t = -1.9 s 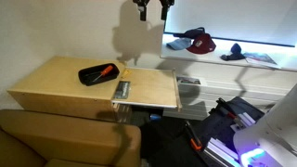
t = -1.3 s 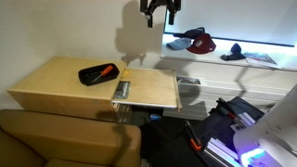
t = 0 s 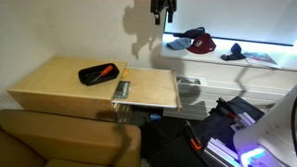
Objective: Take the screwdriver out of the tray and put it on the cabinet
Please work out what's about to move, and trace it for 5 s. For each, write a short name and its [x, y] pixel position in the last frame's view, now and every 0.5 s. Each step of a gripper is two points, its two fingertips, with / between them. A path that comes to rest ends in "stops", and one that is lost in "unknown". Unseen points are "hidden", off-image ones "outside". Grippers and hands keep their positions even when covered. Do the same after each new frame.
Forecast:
gripper: [169, 23]/[159, 25] [169, 12]/[163, 13] [154, 14]/[152, 14] [109, 16]/[108, 16] [108, 18]/[105, 19] [100, 36]/[92, 41] [90, 69]/[77, 76] [80, 72]/[60, 78] [82, 74]/[60, 79] [96, 68]/[78, 70] [101, 71]/[84, 70]

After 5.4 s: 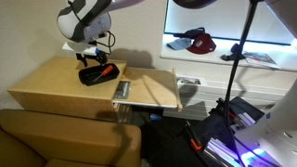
gripper: [102, 68]/[87, 66] [111, 72]/[98, 70] [111, 69]/[99, 67] [113, 67]/[100, 64] [113, 67]/[101, 64] [114, 70]/[102, 67] [117, 71]/[106, 69] [119, 72]/[108, 70] [118, 70]/[107, 69] [113, 69]/[102, 65] [115, 70]/[105, 66]

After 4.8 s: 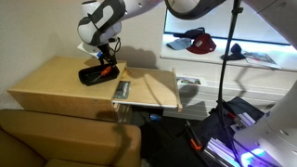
gripper: [113, 69]/[103, 64] [115, 70]/[105, 66] [117, 72]/[107, 68] [118, 72]/[108, 69] [112, 69]/[103, 64] [113, 71]/[103, 66] [112, 71]/[103, 66] [112, 71]/[103, 66] [116, 69]/[109, 63] [116, 70]/[109, 64] [113, 71]/[104, 65]

